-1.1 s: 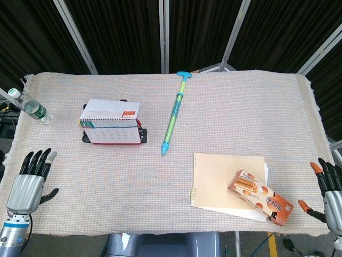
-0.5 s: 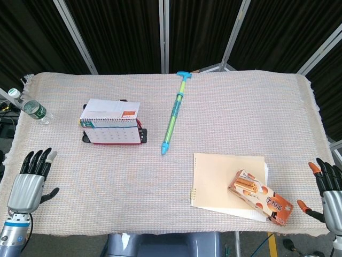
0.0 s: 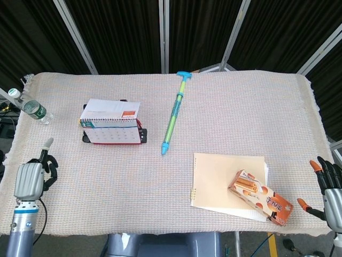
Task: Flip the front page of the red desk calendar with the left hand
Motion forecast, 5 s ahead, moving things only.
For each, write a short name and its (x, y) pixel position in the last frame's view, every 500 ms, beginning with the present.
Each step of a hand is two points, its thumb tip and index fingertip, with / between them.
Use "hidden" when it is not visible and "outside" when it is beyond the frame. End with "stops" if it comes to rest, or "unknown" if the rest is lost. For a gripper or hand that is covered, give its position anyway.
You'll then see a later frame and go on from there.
red desk calendar: (112, 122) (112, 122) (112, 122) (112, 122) (113, 122) (116, 121) (118, 123) (120, 123) (119, 120) (119, 116) (120, 115)
left robot hand: (55, 170)/(52, 139) (76, 171)/(75, 141) (91, 171)/(89, 144) (92, 171)/(89, 144) (95, 168)/(93, 141) (104, 164)/(102, 137) (112, 161)/(110, 134) (115, 151)/(115, 128) (106, 130)/(110, 113) (108, 131)/(110, 102) (110, 140)/(112, 103)
right robot hand: (298, 199)/(310, 161) (299, 198)/(312, 160) (299, 197)/(312, 158) (299, 197)/(312, 158) (300, 197)/(313, 158) (301, 196)/(314, 158) (302, 197)/(316, 158) (302, 197)/(316, 158) (303, 195)/(317, 158) stops

